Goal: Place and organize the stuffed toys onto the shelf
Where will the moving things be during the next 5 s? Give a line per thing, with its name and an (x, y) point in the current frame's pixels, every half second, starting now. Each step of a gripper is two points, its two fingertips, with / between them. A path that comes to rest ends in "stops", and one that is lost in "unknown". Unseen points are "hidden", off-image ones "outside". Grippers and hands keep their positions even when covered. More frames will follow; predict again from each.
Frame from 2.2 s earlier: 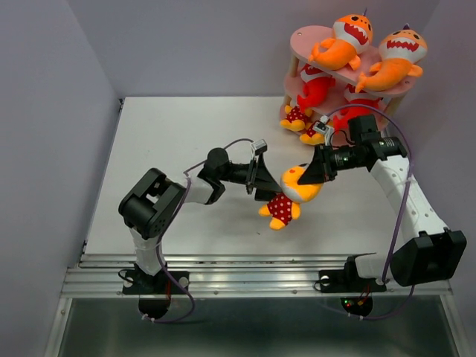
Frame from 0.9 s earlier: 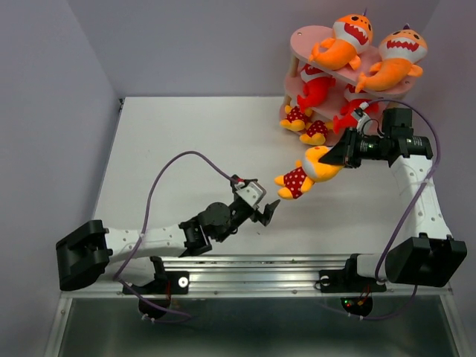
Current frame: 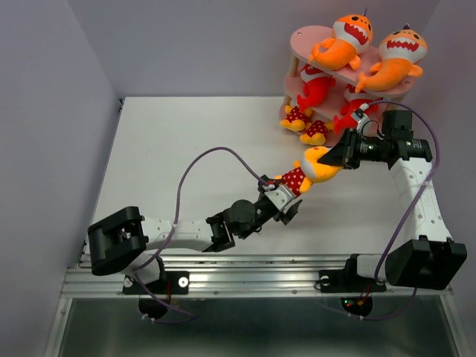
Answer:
yellow plush in red polka-dot dress: (309, 171) (310, 172) (311, 178) (328, 183) (342, 171) (343, 162) (345, 152) (346, 145) (345, 141) stops
robot's left gripper: (283, 179)/(301, 199) (292, 187)/(292, 187) (290, 193)/(291, 194) (308, 198)/(309, 198) (328, 185)/(329, 185) (332, 172)/(333, 172) (334, 162)/(335, 162) (334, 157)/(336, 157) (335, 150)/(336, 150) (337, 146)/(338, 146) (336, 145)/(337, 145)
robot's right gripper: (317, 161)/(318, 161) (317, 162)/(319, 162) (326, 142)/(346, 143) (354, 124)/(383, 122) (365, 122)/(397, 122) (367, 121)/(400, 121) (369, 124)/(402, 125) (369, 127)/(401, 129) (367, 130)/(399, 131) (365, 131)/(397, 132) (365, 132)/(396, 133)

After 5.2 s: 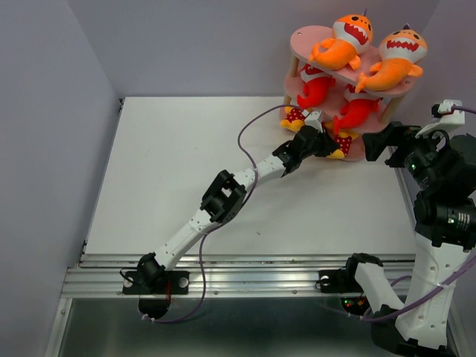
yellow plush in red polka-dot dress: (345, 138) (345, 138) (345, 138) (345, 138) (345, 138) (346, 138) (348, 138) (350, 140) (353, 142) stops
robot's left gripper: (336, 145)/(337, 145) (336, 144)/(338, 144) (335, 144)/(338, 143) (335, 145)/(339, 144) (334, 144)/(340, 144) (333, 145)/(342, 144) (332, 144)/(343, 143) (331, 144)/(345, 143) (331, 143)/(349, 141) (330, 151)/(348, 149) (331, 144)/(349, 142)

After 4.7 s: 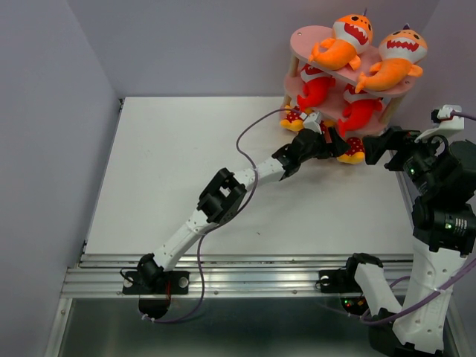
robot's left gripper: (331, 148)/(349, 146) (328, 147)/(346, 144) (302, 161)/(322, 163) (232, 164)/(255, 173) (208, 177)/(230, 184) (209, 181)/(230, 186) stops
robot's right gripper: (365, 135)/(396, 136) (365, 135)/(396, 136) (352, 154)/(380, 153) (349, 170)/(371, 177) (351, 169)/(371, 179) (349, 161)/(367, 167) (350, 155)/(366, 159) (349, 156)/(360, 159) (350, 154)/(357, 157) (348, 151)/(354, 154) (345, 148)/(351, 151)

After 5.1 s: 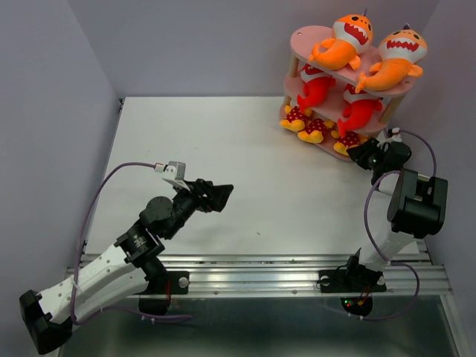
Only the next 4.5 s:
robot's left gripper: (211, 181)/(232, 185) (212, 181)/(232, 185) (212, 182)/(232, 184) (212, 182)/(232, 184) (211, 182)/(231, 184) (209, 182)/(229, 185) (199, 165)/(223, 171) (188, 165)/(214, 172) (185, 176)/(209, 182) (180, 181)/(203, 184)
robot's right gripper: (346, 148)/(351, 151) (347, 149)/(351, 152) (343, 145)/(347, 148) (341, 144)/(349, 150) (338, 143)/(351, 150) (339, 141)/(357, 150) (354, 142)/(383, 141) (371, 149)/(402, 155) (365, 164)/(397, 169) (363, 168)/(394, 172)

